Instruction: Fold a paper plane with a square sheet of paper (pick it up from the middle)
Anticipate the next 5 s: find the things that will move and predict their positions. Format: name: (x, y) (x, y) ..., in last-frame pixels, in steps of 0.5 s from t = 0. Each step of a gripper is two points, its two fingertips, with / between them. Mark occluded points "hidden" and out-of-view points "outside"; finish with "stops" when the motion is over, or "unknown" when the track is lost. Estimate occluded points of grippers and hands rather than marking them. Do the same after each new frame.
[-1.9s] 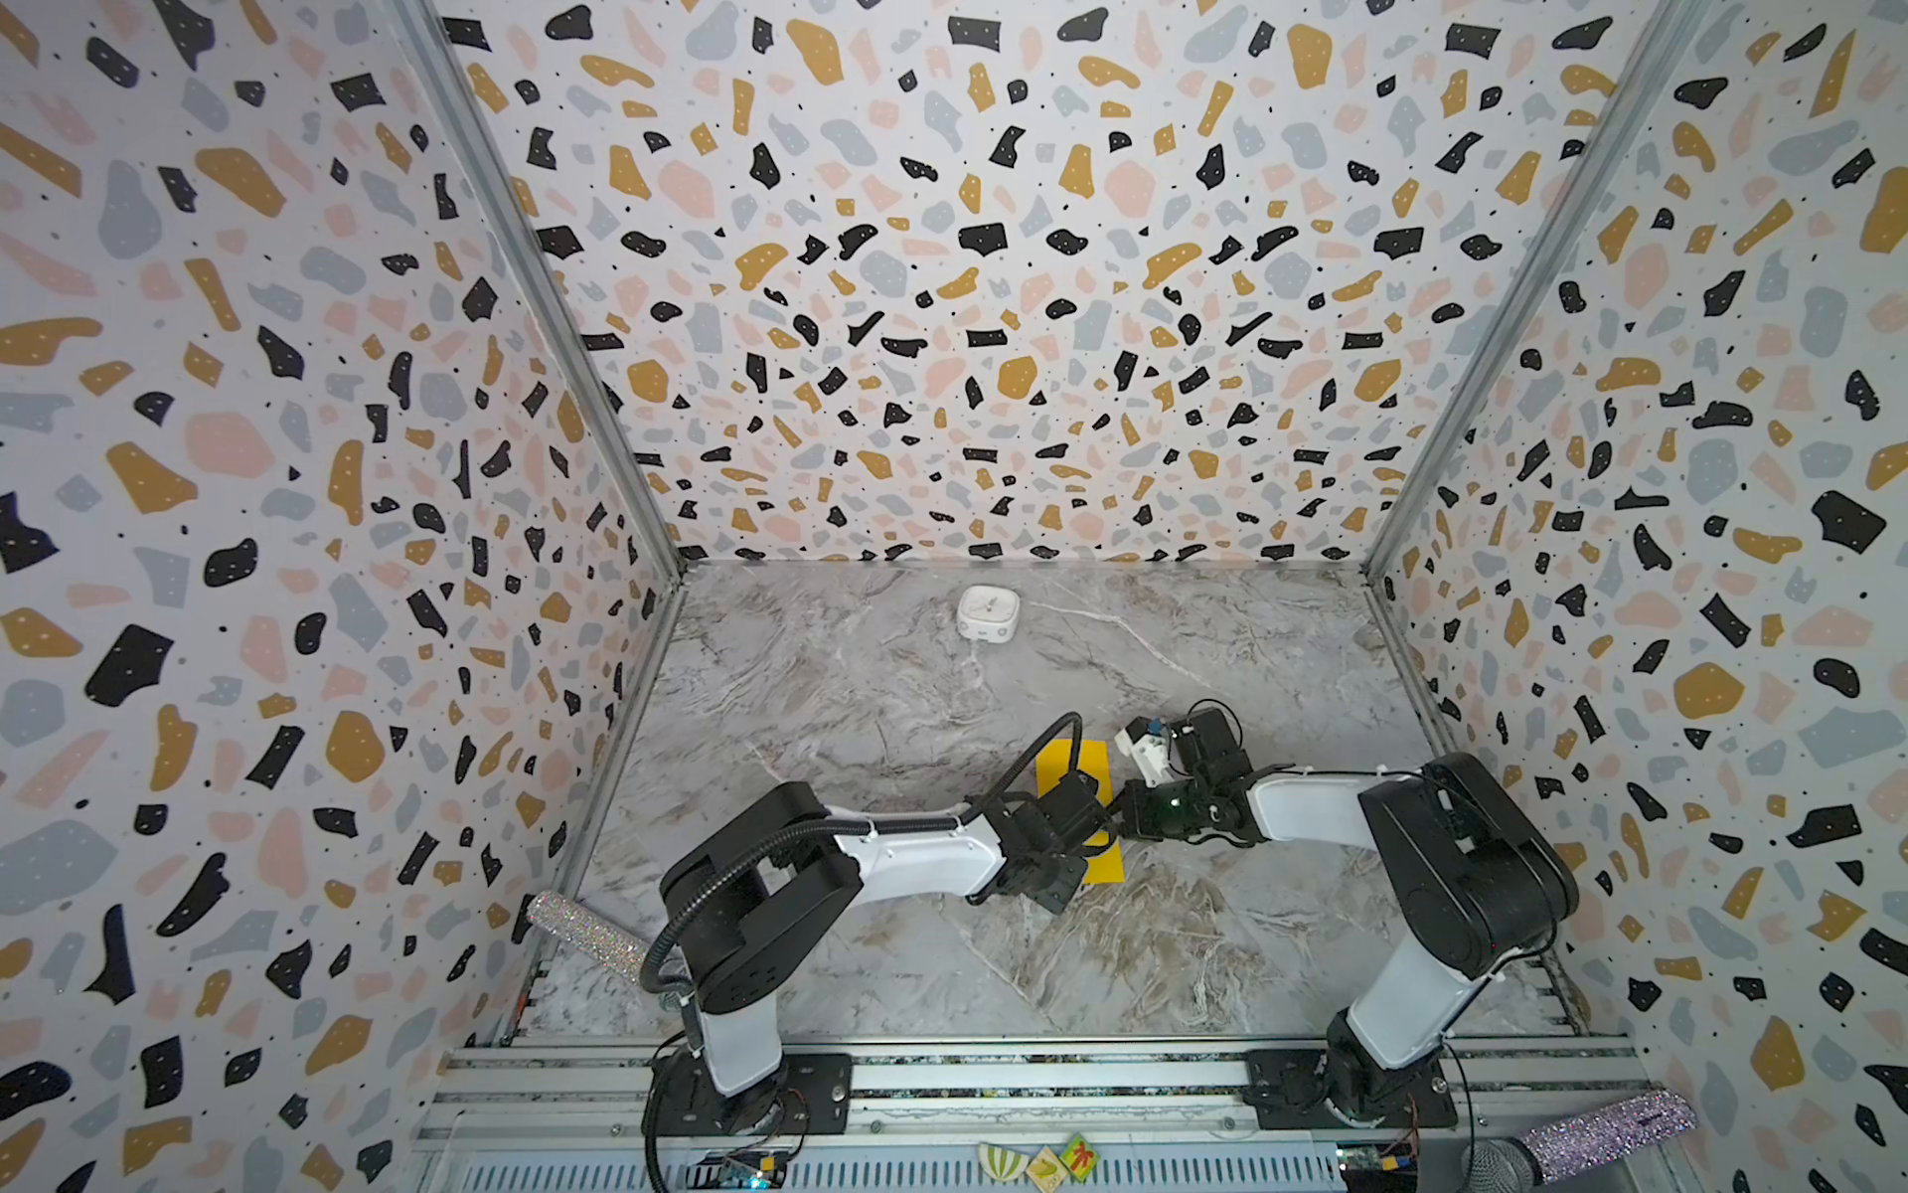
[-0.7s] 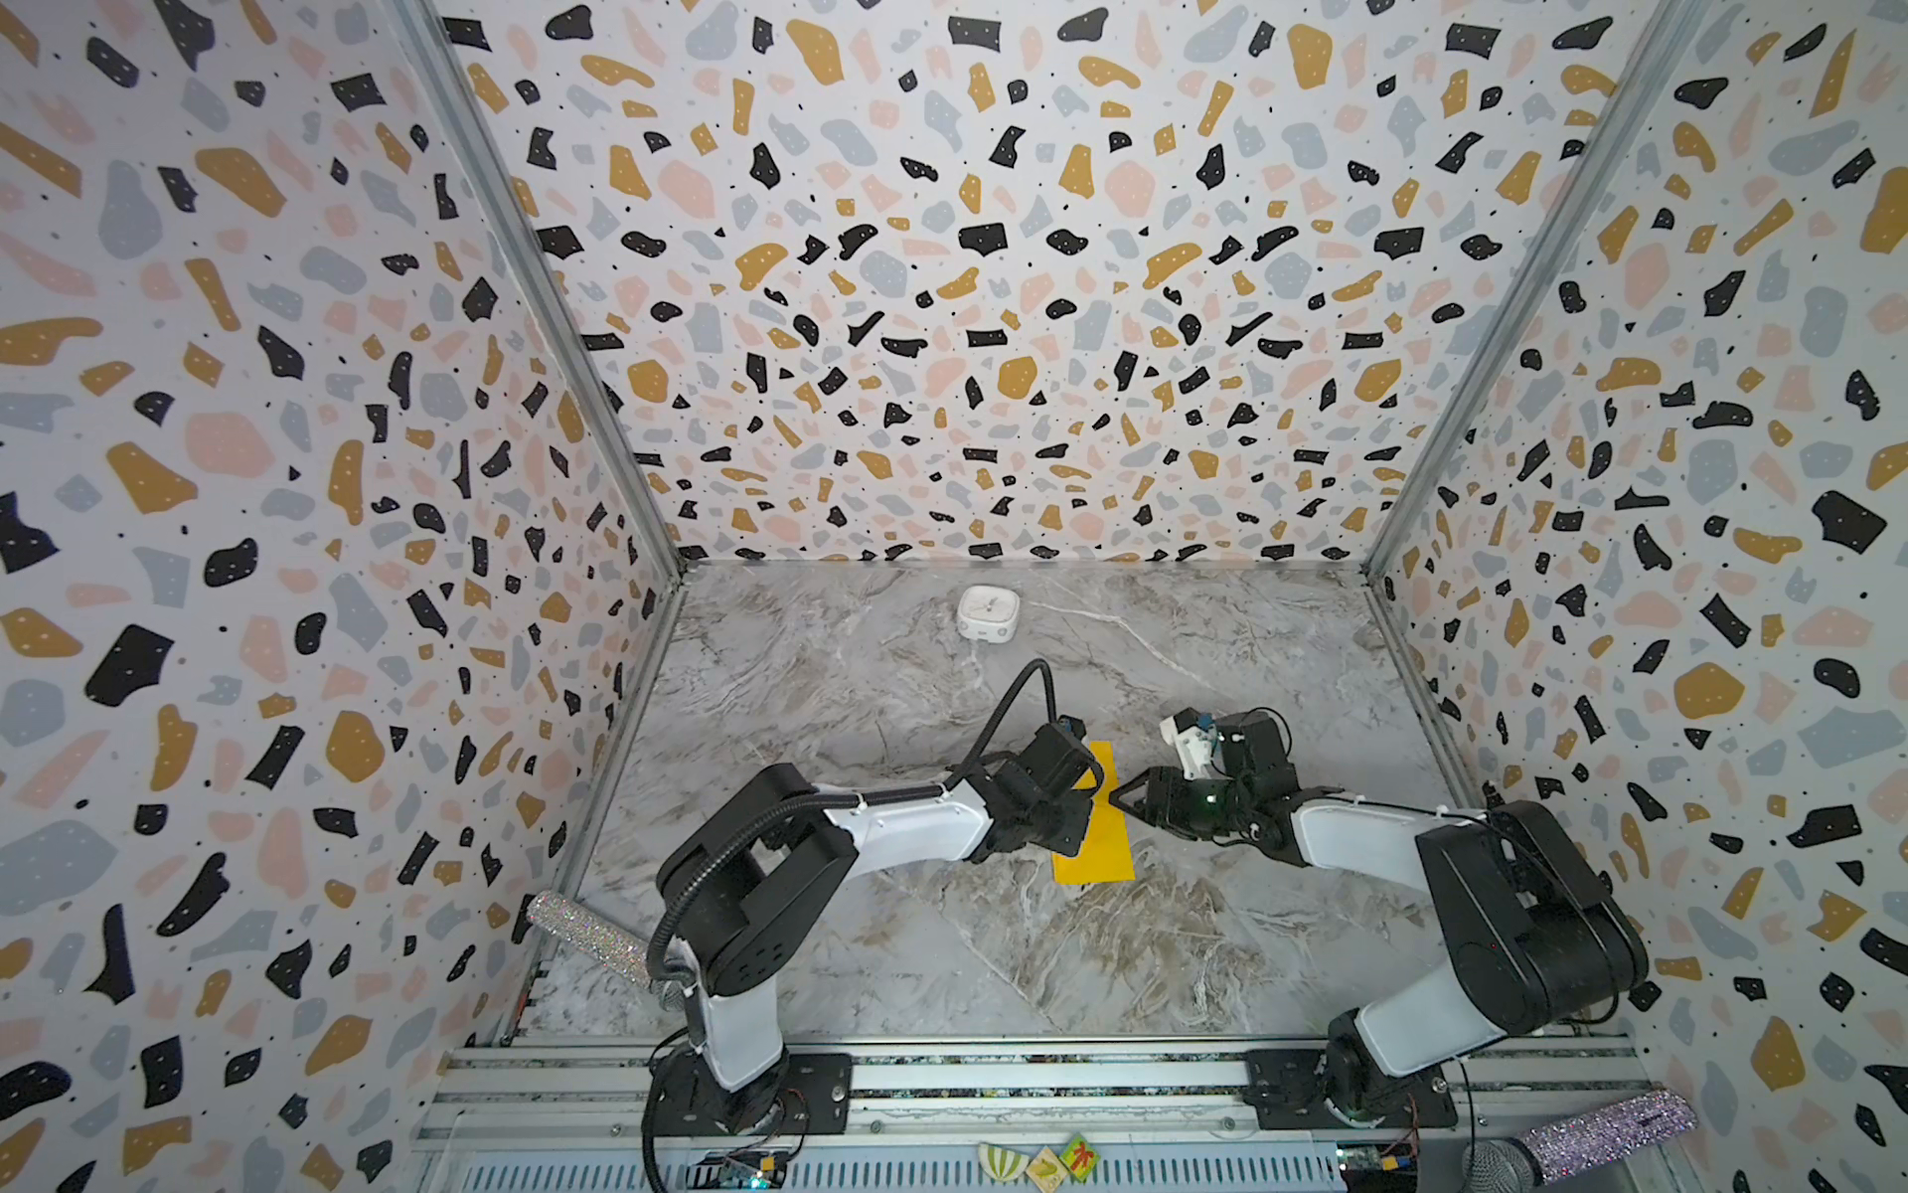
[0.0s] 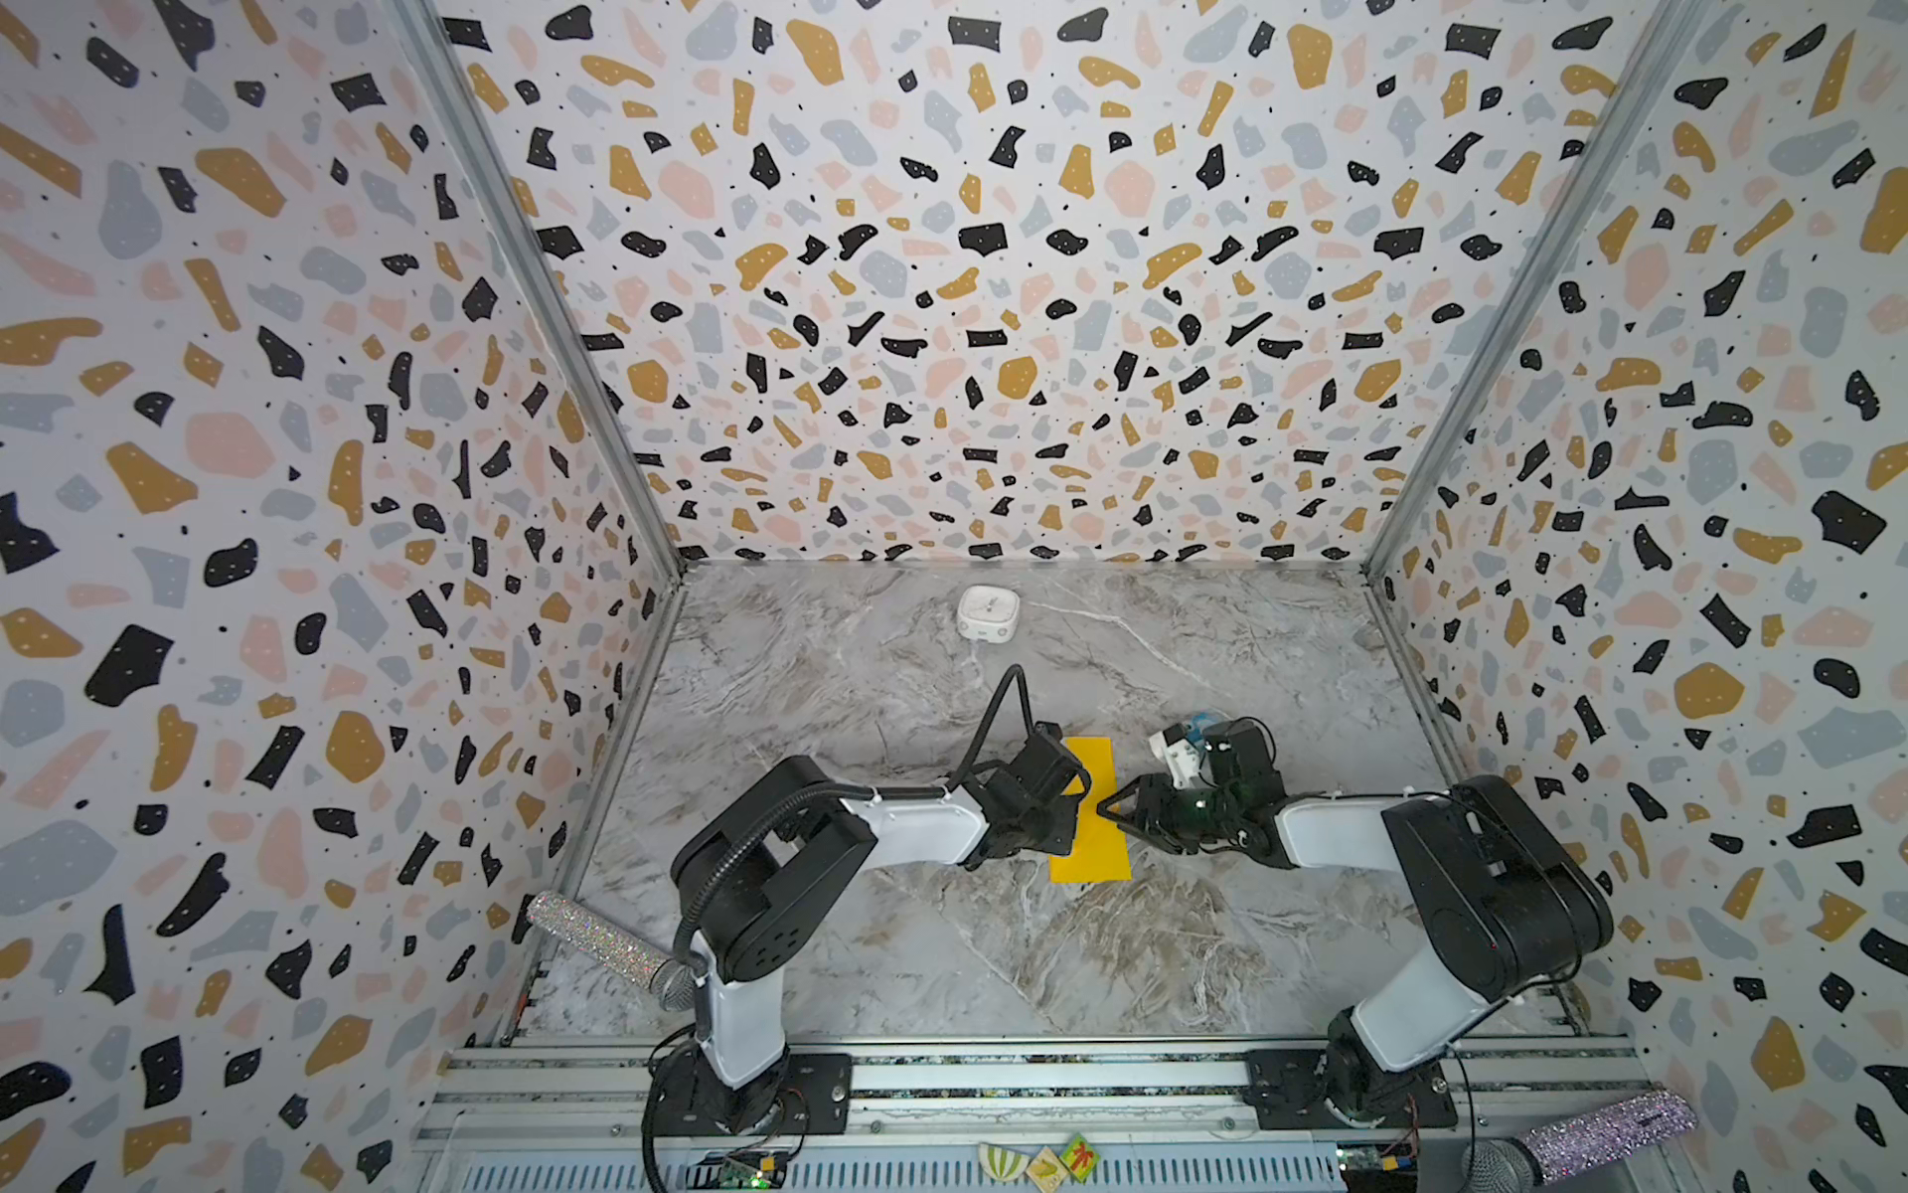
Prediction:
yellow paper sheet: (1082, 808) (1085, 808) (1085, 808) (1082, 800) (1067, 757) (1065, 737) (1055, 735) (993, 725) (933, 752) (966, 790) (962, 791)
robot's left gripper: (1057, 820)/(1057, 820) (1056, 820)/(1056, 820) (1056, 820)/(1056, 820) (1046, 818)/(1048, 818) (1020, 798)/(1060, 793) (1057, 783)/(1070, 779) (1065, 776)/(1066, 776) (1003, 766)/(1003, 766) (925, 796)/(925, 796) (973, 792)/(1021, 804) (828, 777)/(901, 762)
robot's right gripper: (1099, 807)/(1117, 821) (1091, 806)/(1105, 821) (1085, 810)/(1093, 822) (1085, 815)/(1085, 815) (1081, 766)/(1081, 766) (1083, 754)/(1083, 754) (1092, 746)/(1091, 750) (1152, 726)/(1176, 742) (1173, 720)/(1208, 732) (1159, 741)/(1197, 752) (970, 807)/(1000, 806)

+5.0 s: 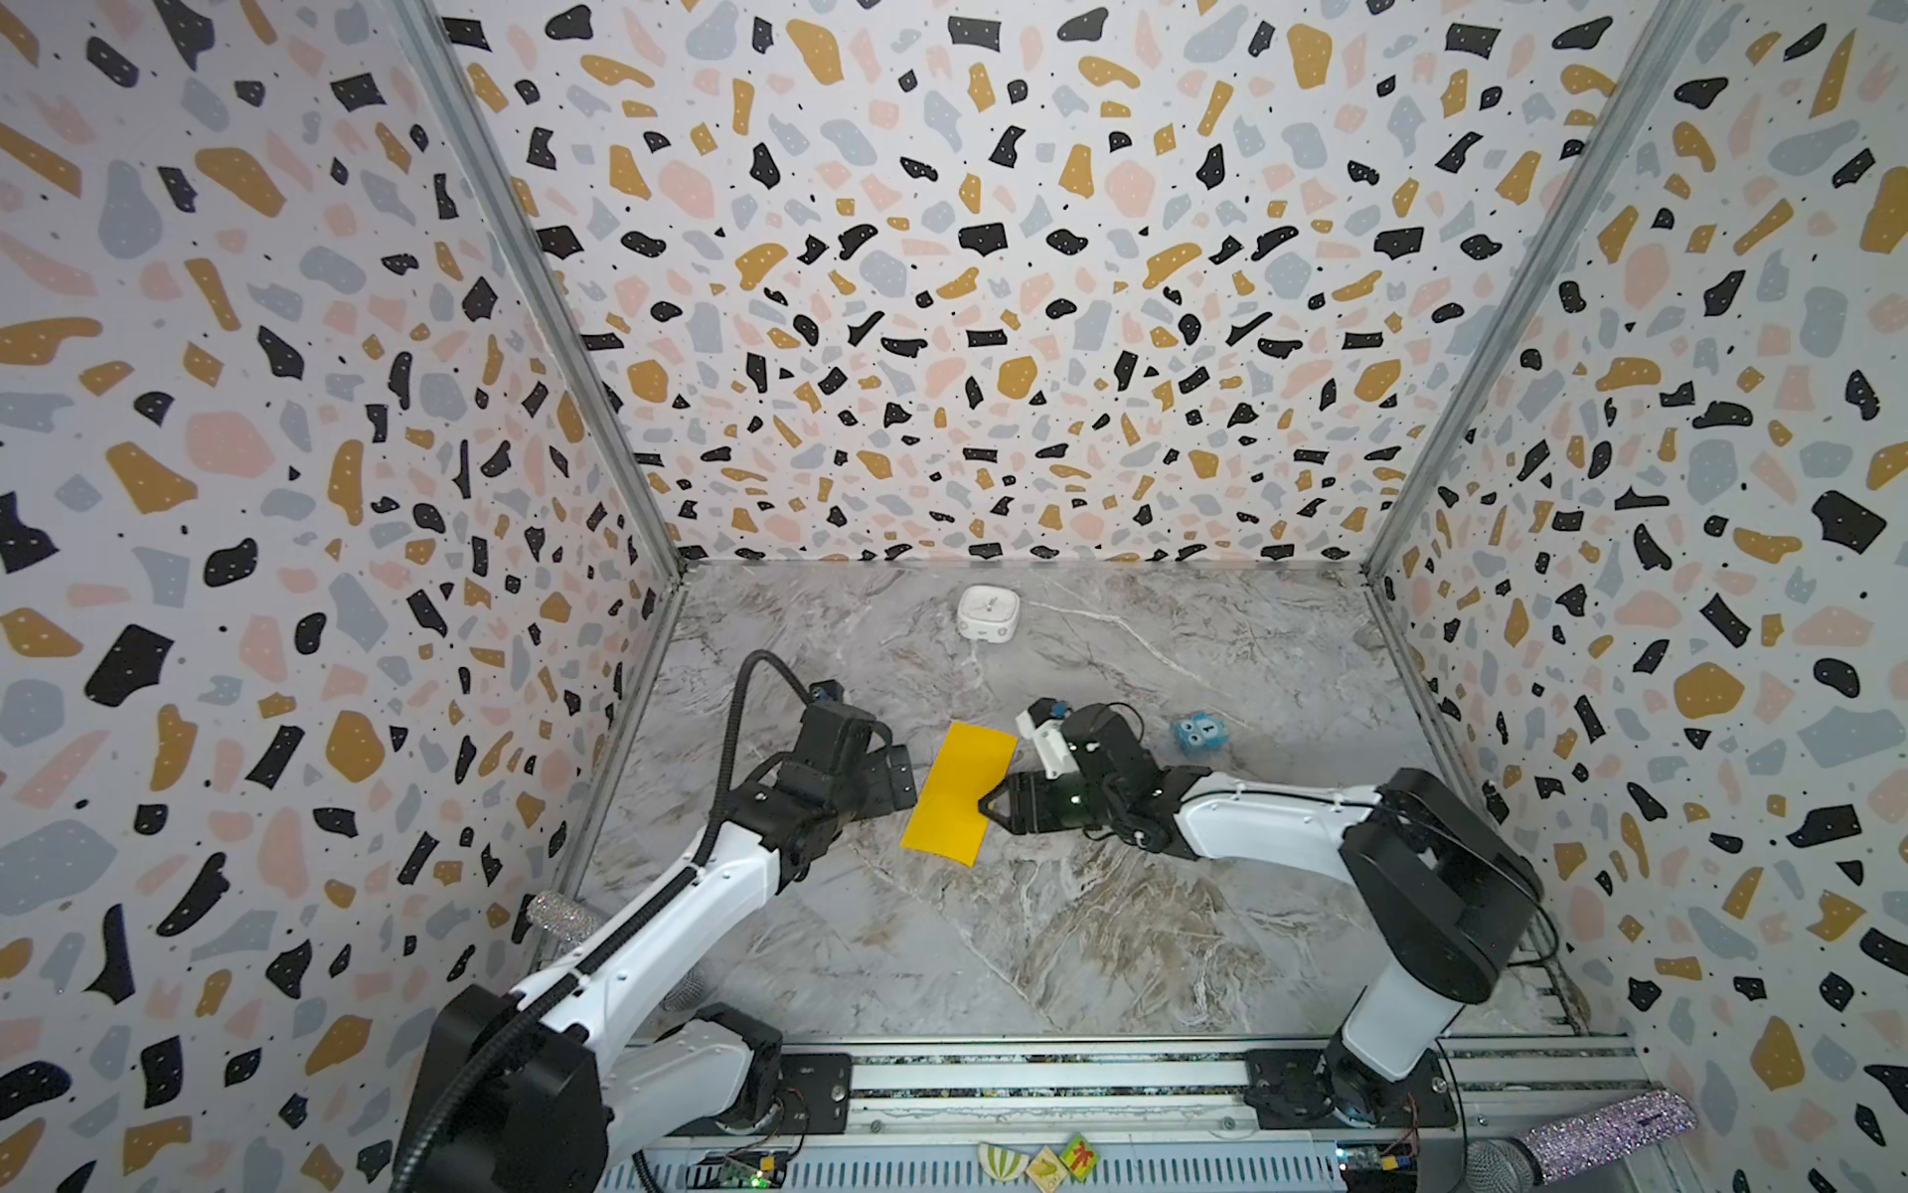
yellow paper sheet: (960, 790) (992, 796) (1023, 802) (1026, 800) (1026, 799) (1026, 799) (1020, 799) (1020, 797) (1020, 793) (1021, 786) (1008, 779)
robot's left gripper: (834, 776)/(907, 762) (810, 785)/(880, 763) (857, 792)/(920, 775) (927, 817)/(978, 801) (951, 834)/(987, 820) (975, 852)/(999, 844) (984, 845)/(1003, 837) (989, 825)/(1004, 819) (986, 813)/(993, 810) (991, 799)/(991, 799) (989, 795)/(989, 795)
robot's right gripper: (982, 804)/(1013, 803) (935, 825)/(966, 822) (1003, 845)/(1033, 830) (1025, 811)/(1051, 812) (1027, 817)/(1050, 819) (1027, 817)/(1048, 819) (1024, 815)/(1046, 817) (1025, 815)/(1046, 817) (1023, 816)/(1046, 813) (1032, 809)/(1062, 791) (1002, 849)/(1024, 807)

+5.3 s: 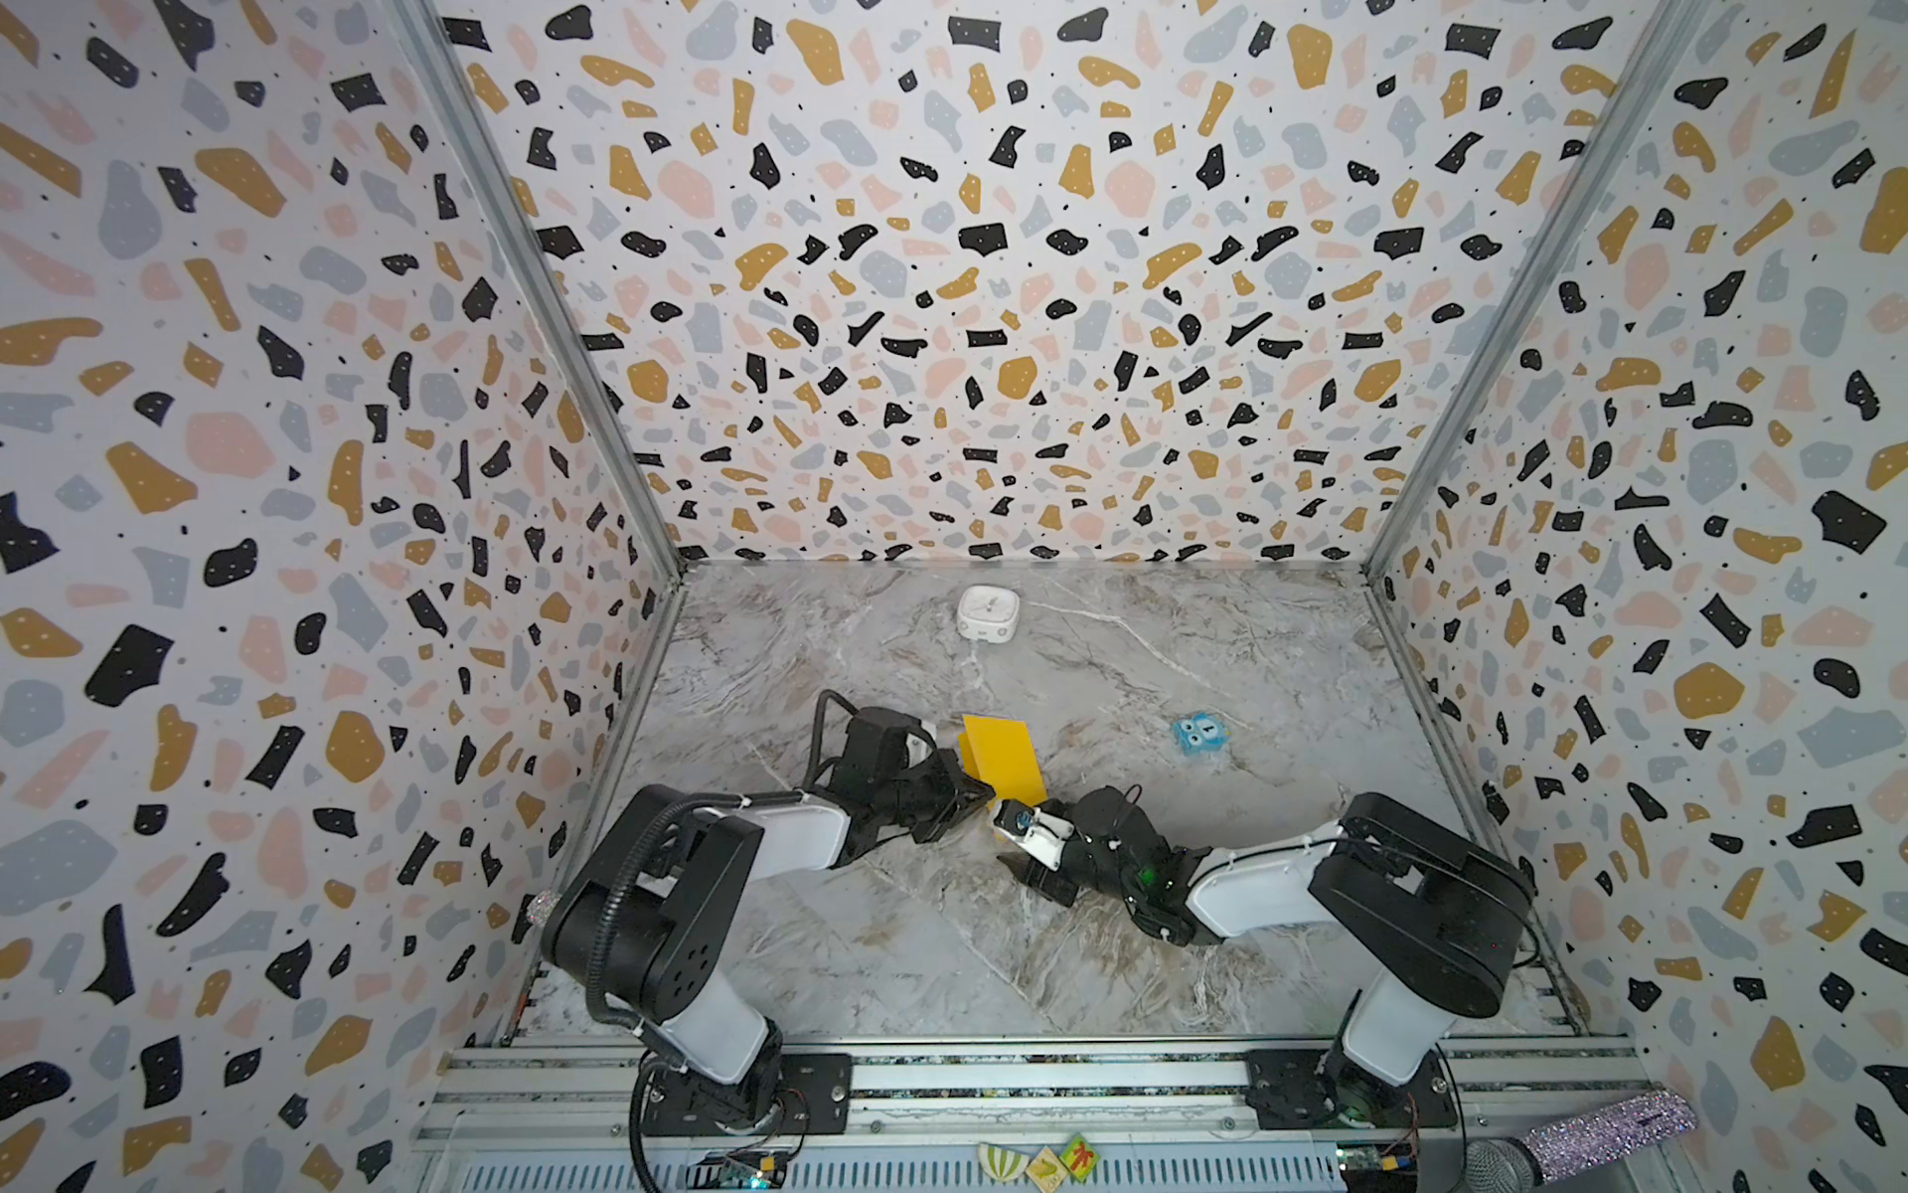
yellow paper sheet: (1002, 775) (997, 790) (990, 812) (988, 831) stops
robot's left gripper: (989, 790)/(989, 790) (988, 792)/(989, 791) (924, 786)/(944, 771) (964, 786)/(980, 781) (979, 804)/(987, 803) (987, 801)/(989, 800) (987, 801)/(989, 801) (988, 801)/(989, 801) (988, 801)/(989, 801) (977, 790)/(985, 789) (965, 799)/(967, 798)
robot's right gripper: (999, 856)/(1018, 816) (1003, 829)/(1008, 818) (1002, 850)/(1002, 850) (997, 887)/(997, 887) (1000, 889)/(1001, 889) (1002, 872)/(1003, 871) stops

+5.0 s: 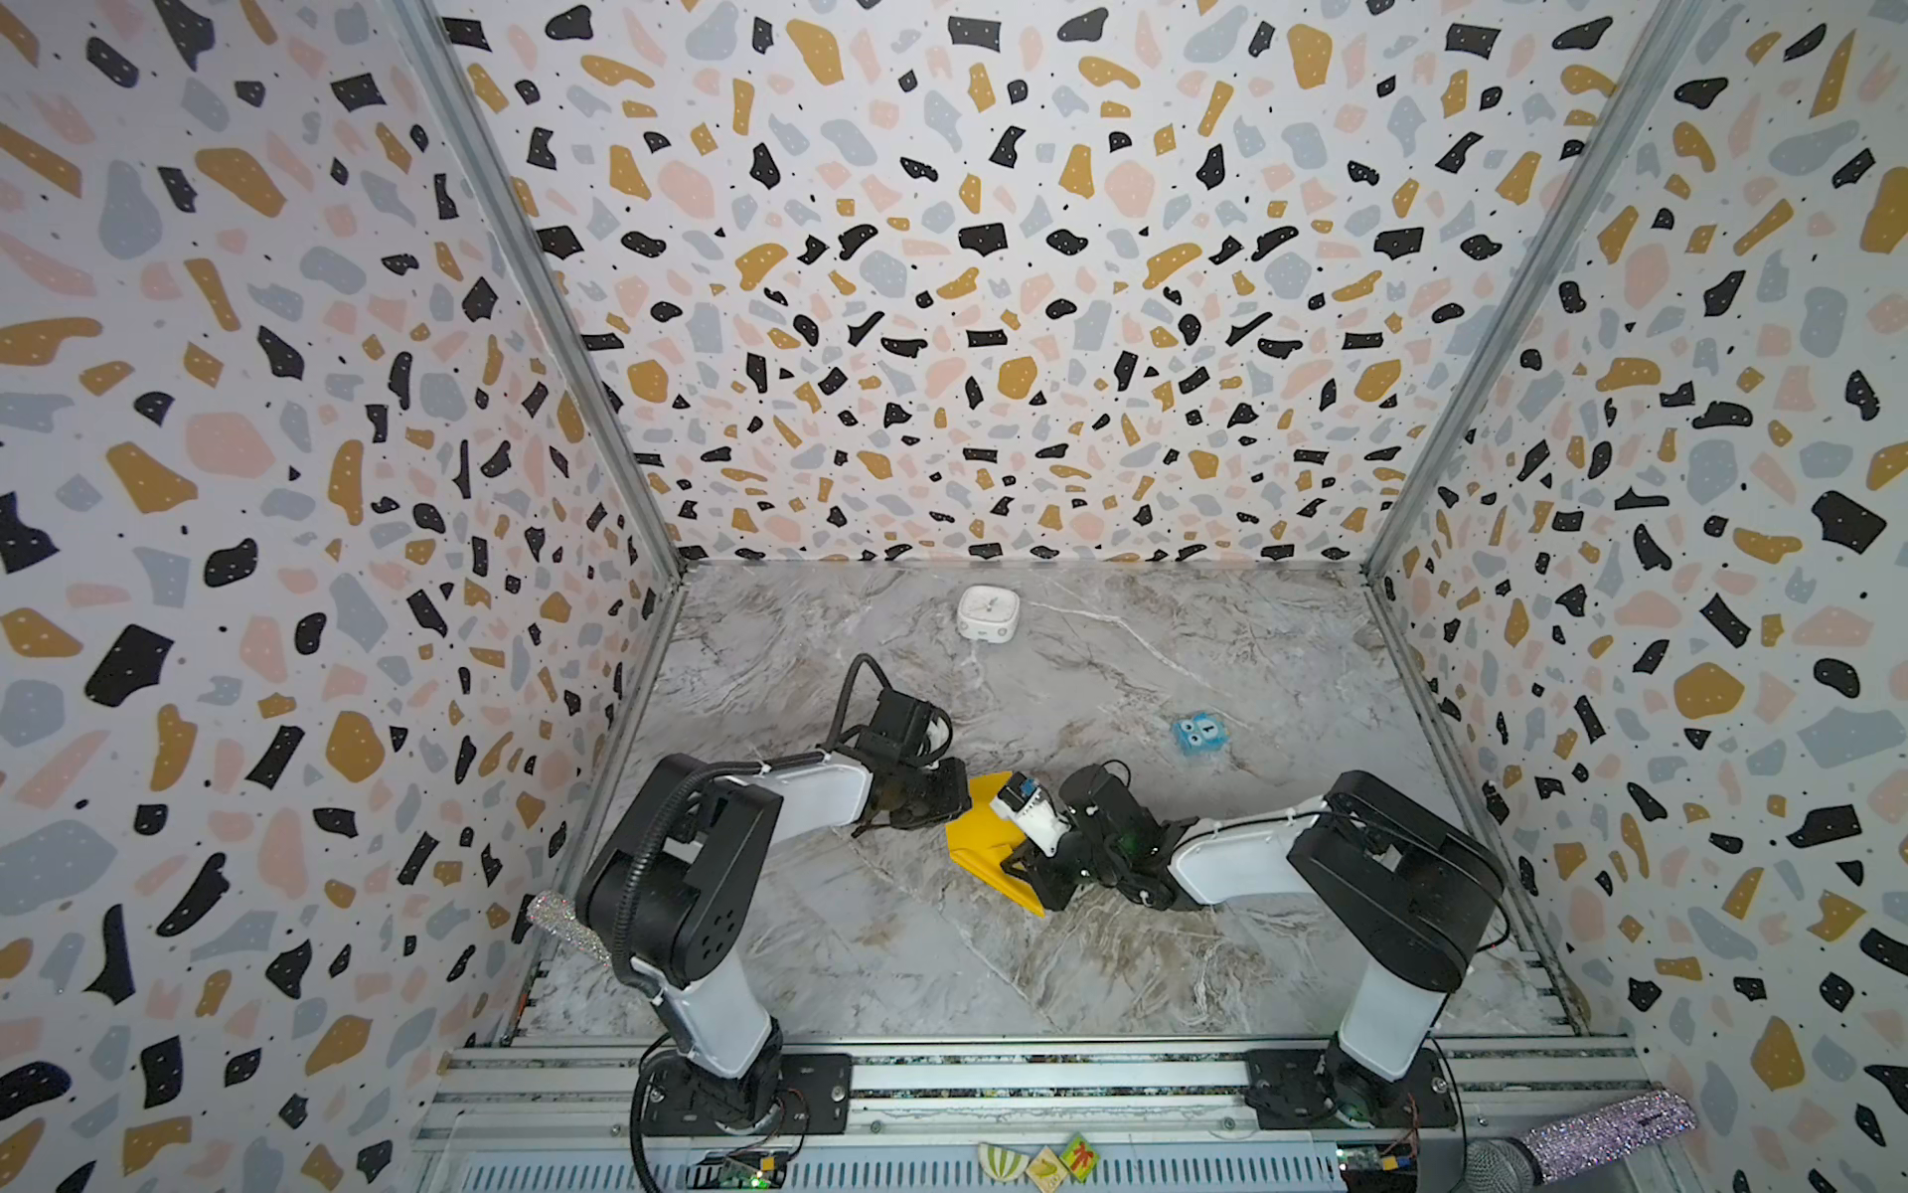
robot's left gripper: (965, 798)/(968, 797) (965, 800)/(966, 800) (966, 820)/(967, 820) (980, 845)/(980, 845) (978, 865)/(978, 865) (977, 857)/(978, 856) (960, 813)/(962, 812) (959, 813)/(960, 813) (960, 812)/(963, 811) (982, 841)/(985, 841) (981, 856)/(982, 856)

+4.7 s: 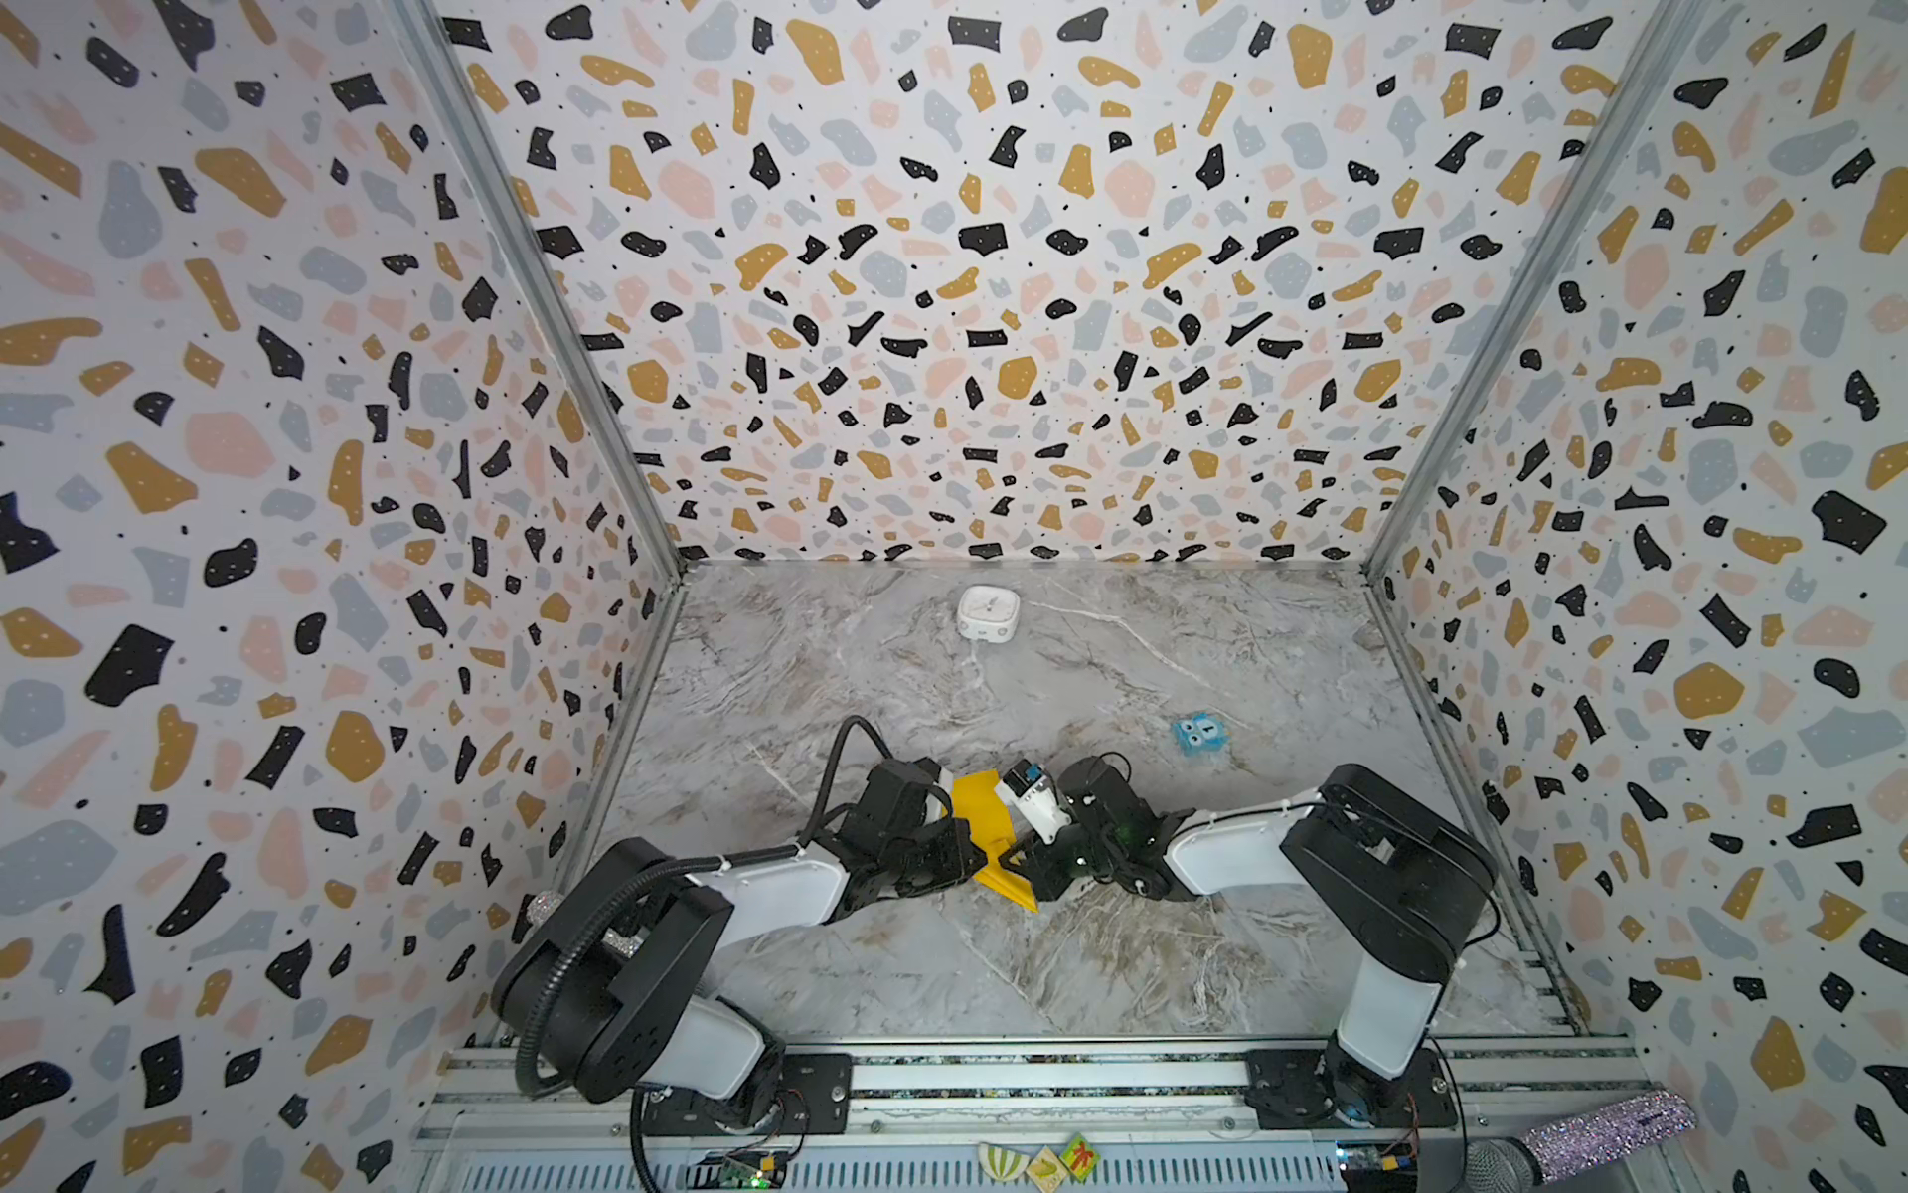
robot's right gripper: (1002, 860)/(1003, 859) (1000, 858)/(1001, 857) (998, 859)/(1001, 856) (1008, 826)/(1026, 819) (994, 876)/(1000, 876) (999, 887)/(1005, 887) (1013, 888)/(1019, 888) (1005, 888)/(1009, 887) (1008, 894)/(1013, 892) (1029, 902)/(1033, 901) (1018, 881)/(1025, 878)

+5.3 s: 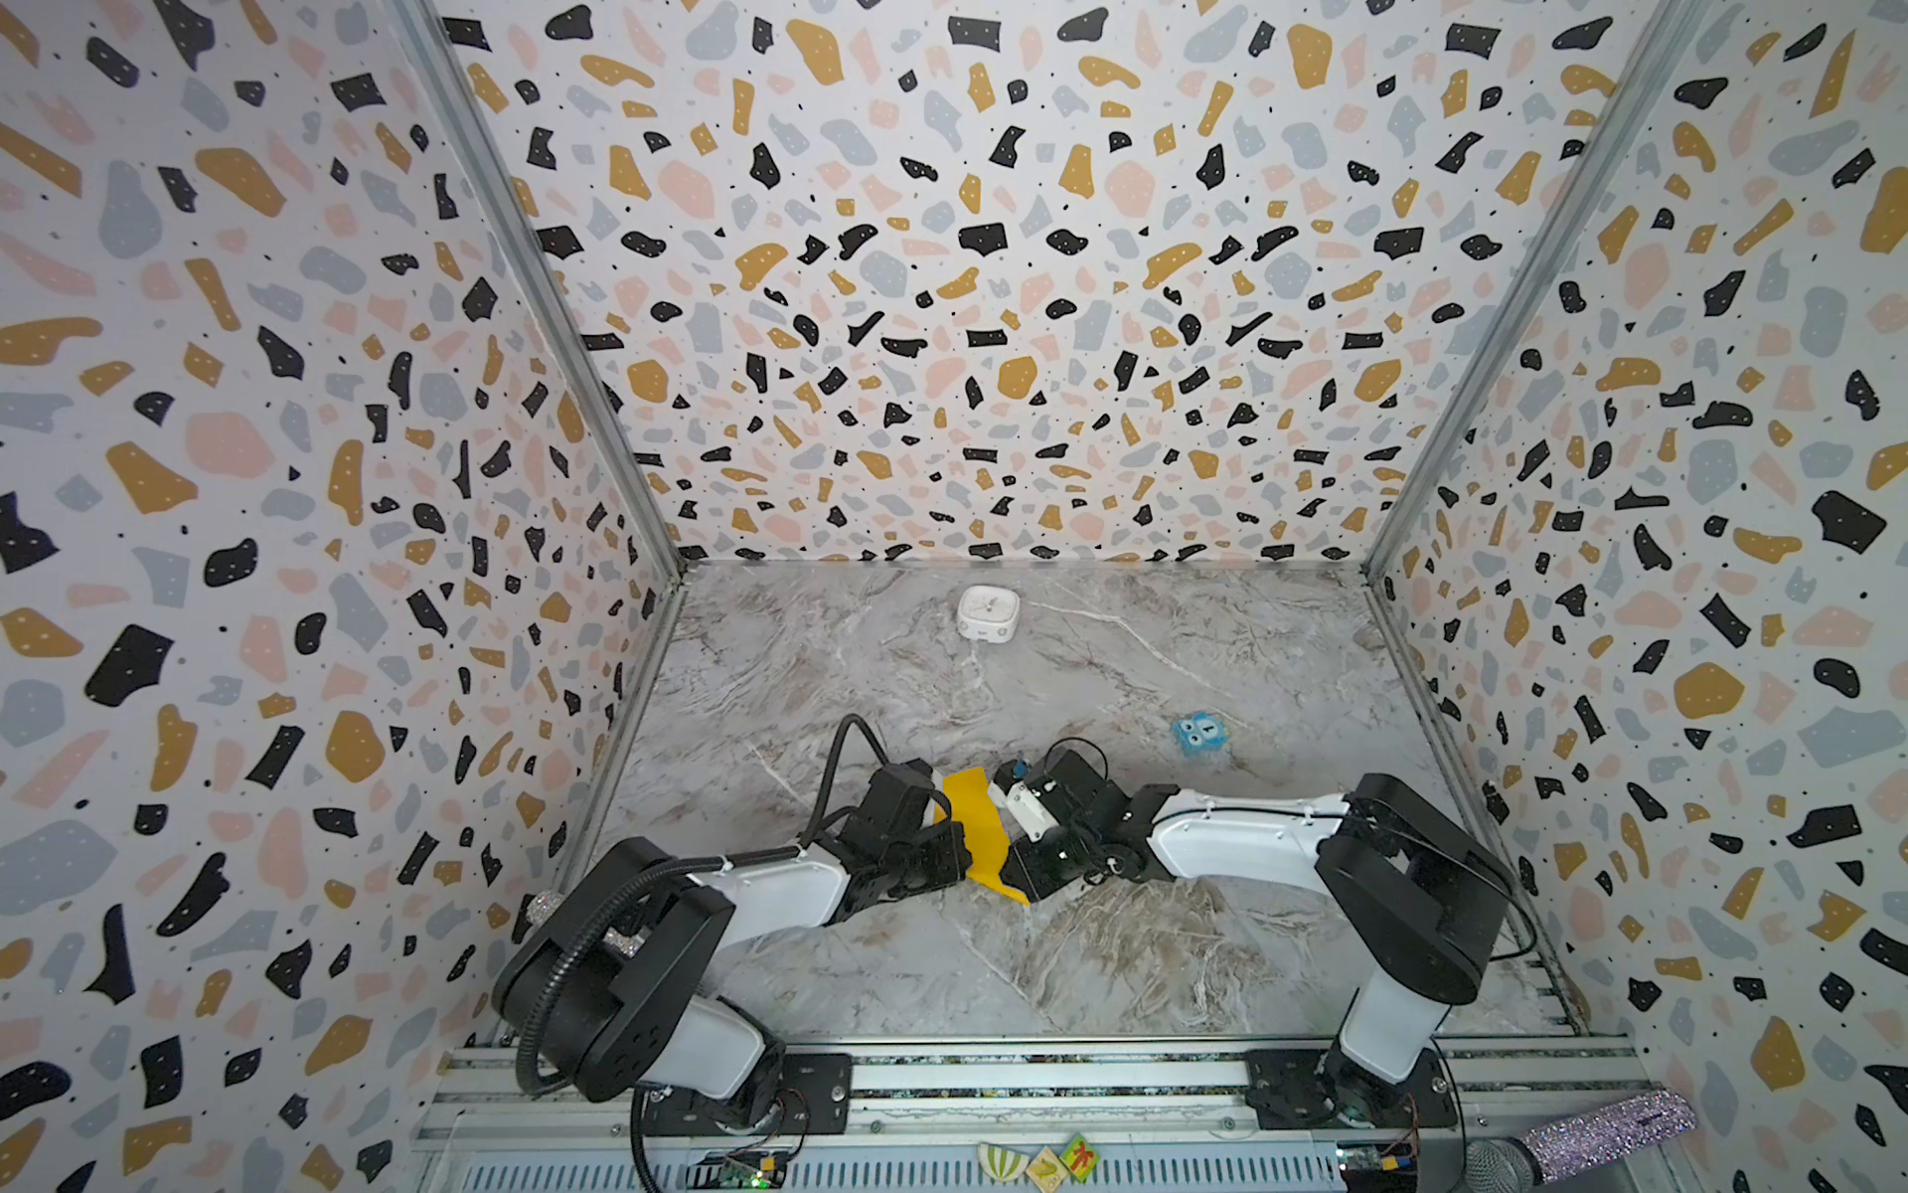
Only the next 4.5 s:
robot's left gripper: (969, 854)/(969, 854) (988, 854)/(990, 854) (978, 859)/(979, 859) (954, 850)/(954, 850) (939, 844)/(939, 844) (957, 835)/(957, 835) (939, 838)/(939, 838) (906, 819)/(914, 818) (865, 812)/(905, 795) (879, 814)/(926, 796)

